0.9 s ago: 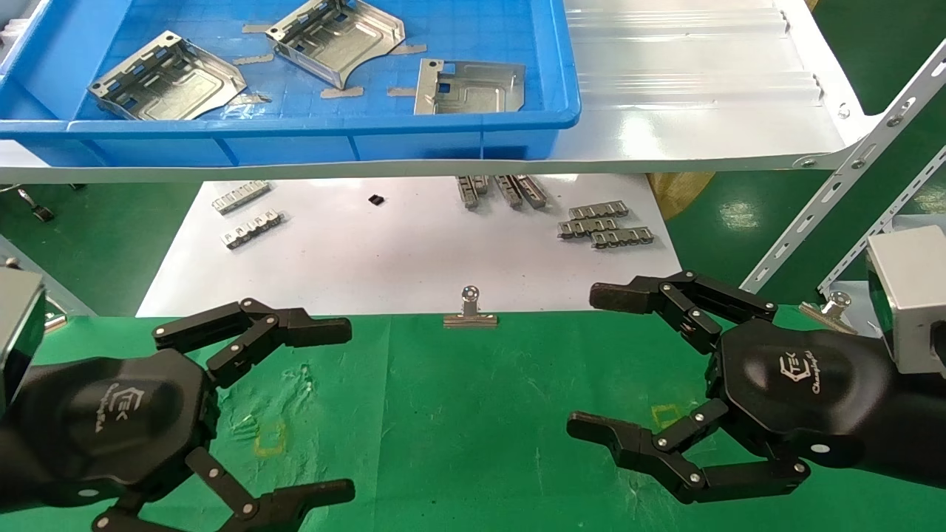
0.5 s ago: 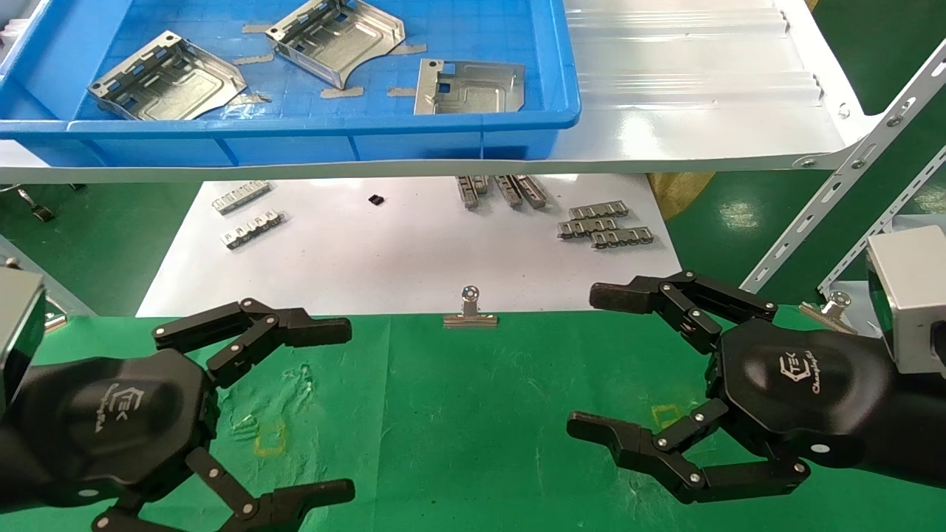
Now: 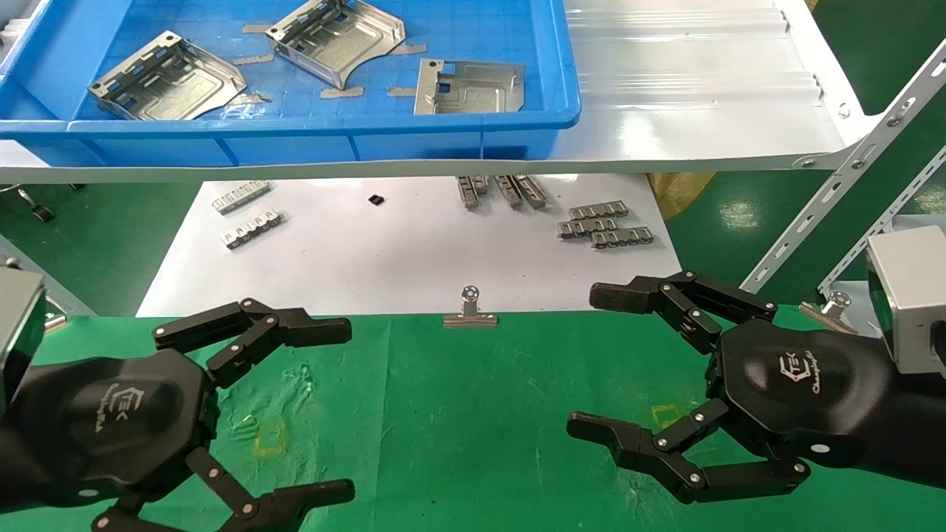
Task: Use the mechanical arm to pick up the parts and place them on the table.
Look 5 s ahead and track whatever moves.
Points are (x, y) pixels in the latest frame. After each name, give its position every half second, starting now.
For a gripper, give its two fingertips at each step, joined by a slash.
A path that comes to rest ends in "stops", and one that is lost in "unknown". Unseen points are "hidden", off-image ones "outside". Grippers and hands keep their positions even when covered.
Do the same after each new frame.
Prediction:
stamped silver metal bracket: (337, 38) (337, 38) (337, 38) (337, 38) (337, 38) (337, 38) (337, 38) (337, 38) (338, 39) (349, 33) (383, 27)
robot's left gripper: (334, 484)/(333, 351) (334, 484)/(333, 351) (334, 484)/(333, 351) (334, 484)/(333, 351) (338, 457)/(335, 328) (381, 133)/(343, 64) (357, 13)/outside (336, 26)/outside (331, 25)/(294, 5) (326, 0)/outside outside
robot's right gripper: (576, 418)/(592, 289) (576, 418)/(592, 289) (575, 417)/(591, 290) (567, 402)/(581, 298) (558, 371)/(566, 318) (557, 350)/(559, 336) (557, 346)/(558, 340) (557, 349)/(558, 337) (557, 367)/(564, 322) (565, 398)/(579, 300) (575, 416)/(590, 291)

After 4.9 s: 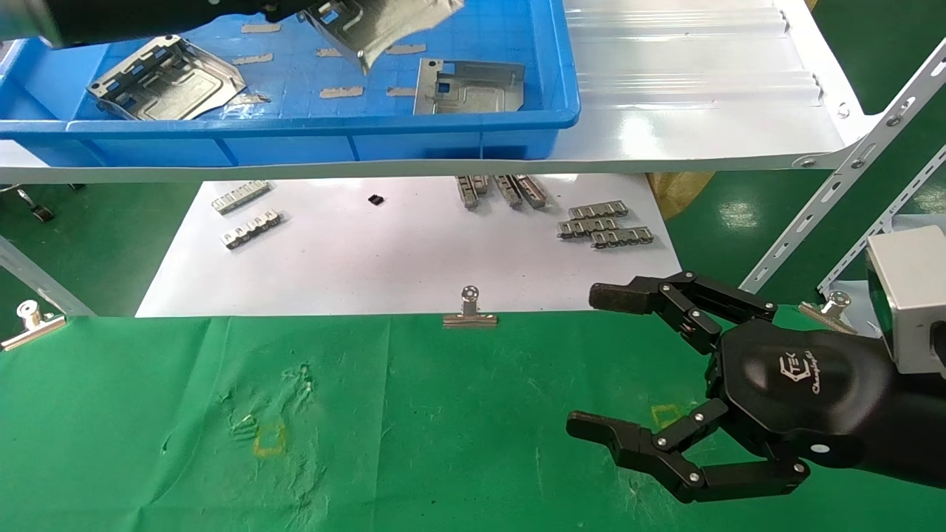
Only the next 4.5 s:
stamped silver metal bracket: (378, 6) (399, 112) (329, 276) (272, 411) (265, 431) stops
robot's left gripper: outside (368, 75)/(364, 62) (320, 325)/(320, 312) (278, 383)/(279, 372) (272, 401)/(273, 390) (277, 386)/(276, 363) (269, 391)/(260, 344) (280, 397)/(268, 330) (302, 395)/(290, 318) (319, 405)/(308, 316)

